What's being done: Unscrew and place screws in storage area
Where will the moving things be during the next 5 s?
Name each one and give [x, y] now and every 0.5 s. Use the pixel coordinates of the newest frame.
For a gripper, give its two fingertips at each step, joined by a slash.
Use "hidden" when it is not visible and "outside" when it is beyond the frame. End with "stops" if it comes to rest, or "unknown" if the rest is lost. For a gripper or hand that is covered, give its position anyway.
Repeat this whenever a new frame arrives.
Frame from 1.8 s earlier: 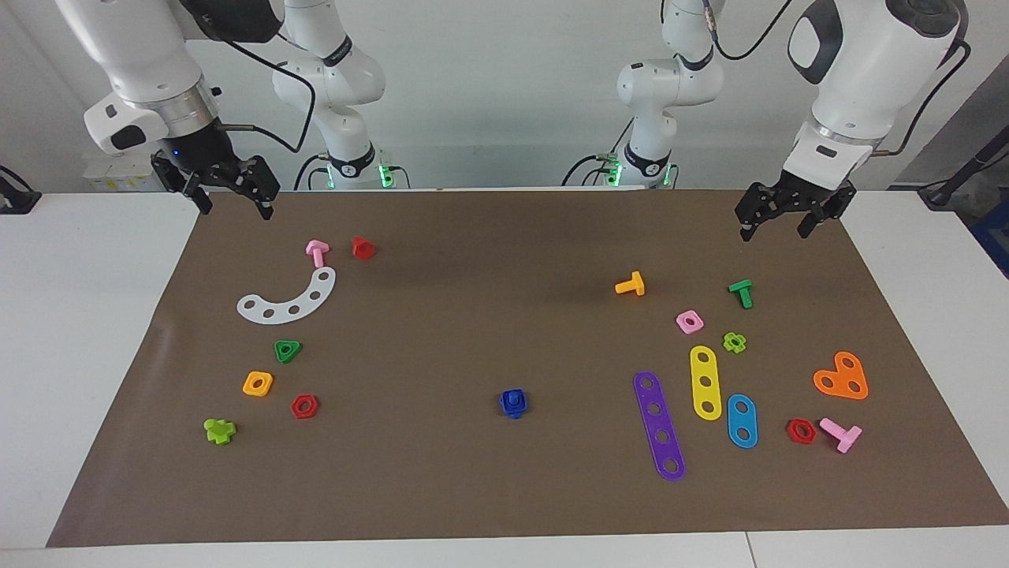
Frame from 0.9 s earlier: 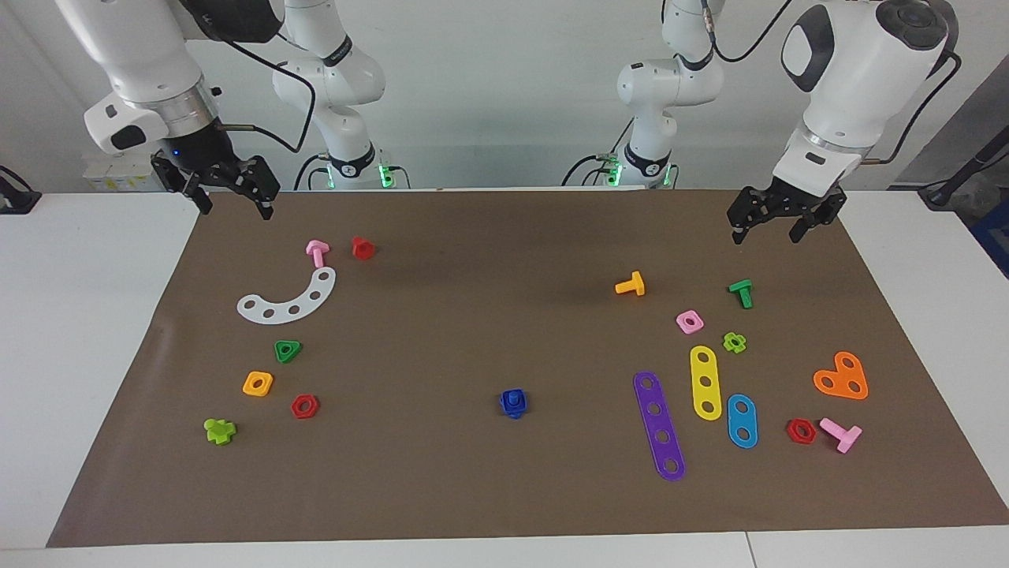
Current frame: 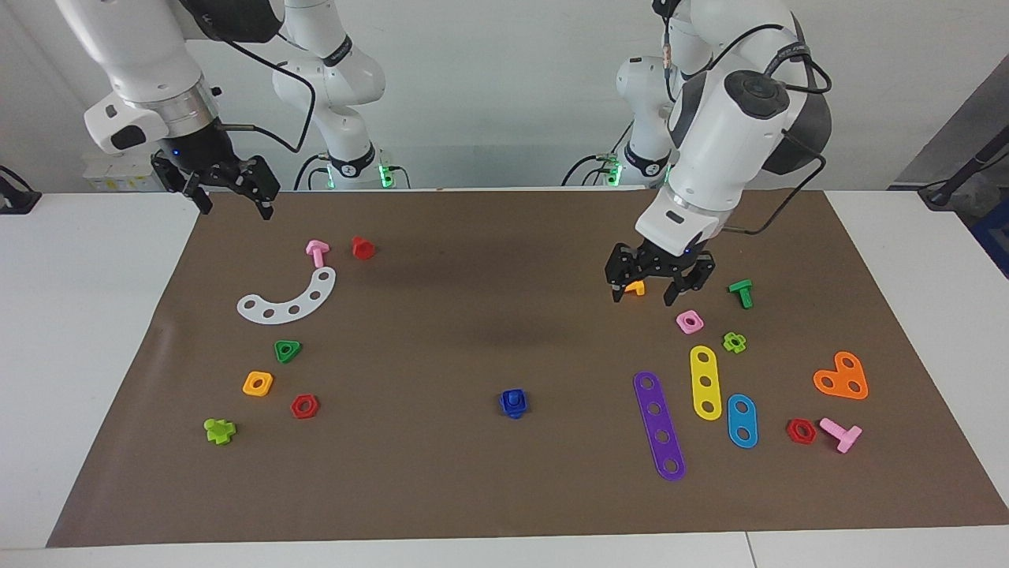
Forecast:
robot's left gripper: [619, 297]/[666, 301] [549, 338]/[596, 340] [511, 374]/[557, 376] [491, 385]/[535, 388] [490, 394]/[533, 397] [491, 400]/[534, 402] [492, 404]/[533, 405] [495, 406]/[533, 407] [499, 407]/[529, 408] stops

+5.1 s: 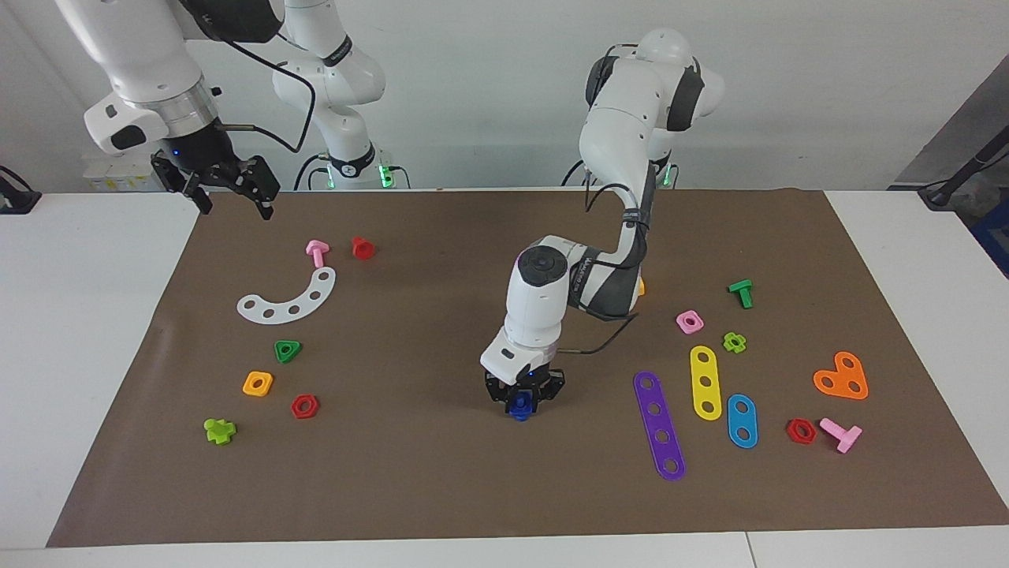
blue square nut: [522, 401] [523, 398] [522, 393] [557, 388] [624, 373] [654, 353] [652, 345] stops
blue triangular-head screw: [520, 407] [522, 407] [520, 407] [520, 407] [520, 407] [520, 407] [520, 407] [520, 407] [520, 407] [521, 407] [457, 398]
robot's left gripper: [506, 409]/[531, 409] [508, 407]/[533, 405] [506, 402]/[531, 399] [544, 394]/[569, 390] [634, 387]/[659, 386] [649, 352]/[671, 353] [644, 344]/[681, 347] [714, 328]/[761, 326] [762, 290]/[811, 286] [776, 242]/[828, 238] [752, 237]/[806, 236]
robot's right gripper: [208, 209]/[265, 215] [208, 209]/[265, 215] [208, 209]/[265, 215] [208, 209]/[265, 215] [207, 211]/[264, 217] [318, 295]/[373, 294] [491, 391]/[539, 382] [496, 402]/[536, 393] [505, 405]/[537, 397] [518, 409]/[527, 407] [472, 403]/[483, 402]

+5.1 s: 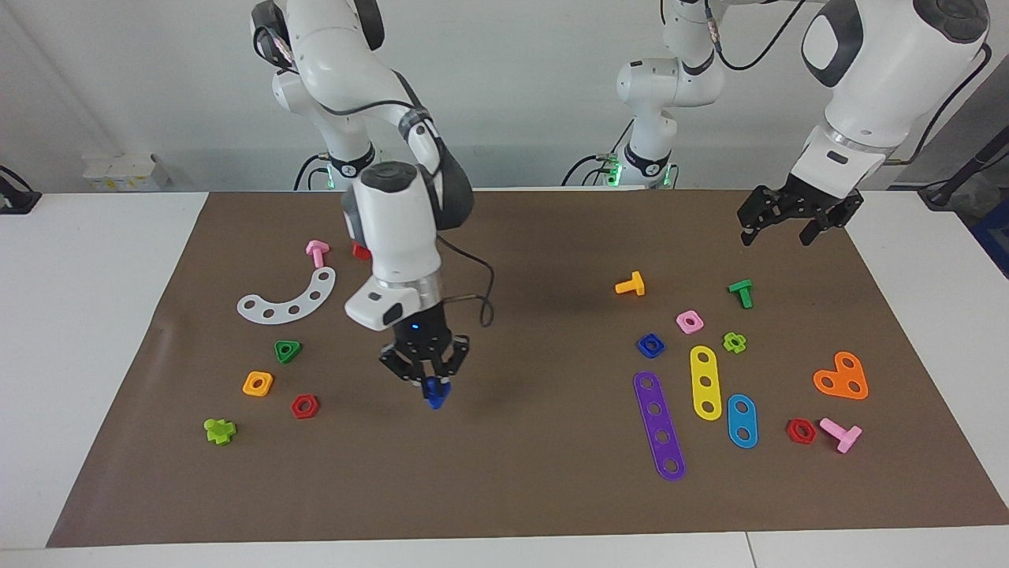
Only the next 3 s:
blue triangular-head screw: [435, 394] [338, 350] [318, 339] [318, 347] stops
robot's right gripper: [426, 394]/[437, 393] [309, 338]/[319, 338] [309, 340]/[318, 339] [307, 353]/[322, 352] [263, 325]/[312, 325] [200, 233]/[254, 239] [200, 211]/[254, 218]

